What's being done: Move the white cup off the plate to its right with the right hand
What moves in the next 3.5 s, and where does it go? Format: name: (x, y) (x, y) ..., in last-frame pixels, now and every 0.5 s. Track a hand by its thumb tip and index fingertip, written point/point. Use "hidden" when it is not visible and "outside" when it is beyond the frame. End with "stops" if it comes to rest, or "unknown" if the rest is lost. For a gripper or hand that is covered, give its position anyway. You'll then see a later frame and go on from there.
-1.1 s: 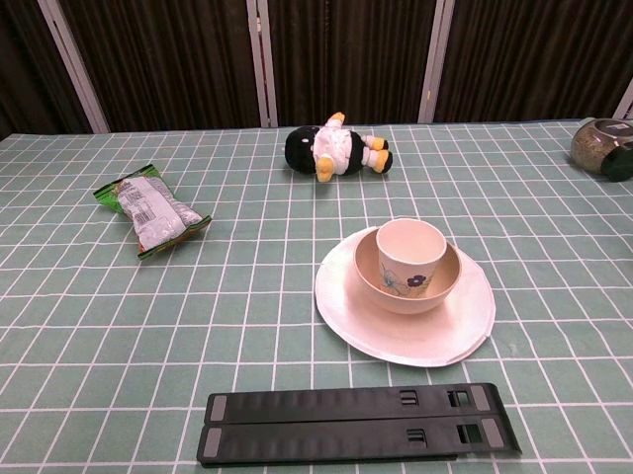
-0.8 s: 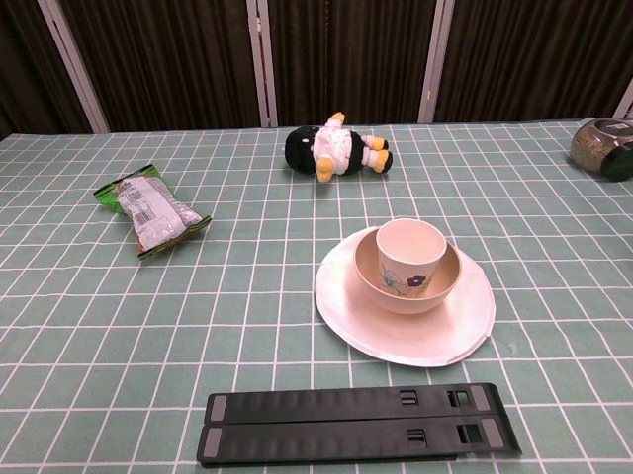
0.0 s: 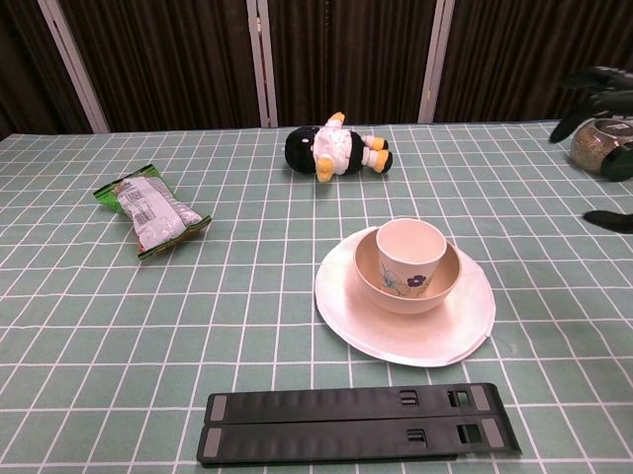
white cup with flower pattern: (409, 259) (409, 259) (409, 259) (411, 259) (423, 243) (480, 180) (580, 183) (590, 231)
right robot hand: (585, 216)/(553, 139) (487, 253)/(473, 215) (461, 272)/(453, 241) (437, 275)/(434, 250) (442, 254)/(442, 243) (500, 194)/(502, 182) (599, 194)/(602, 183) (607, 240)/(610, 230)

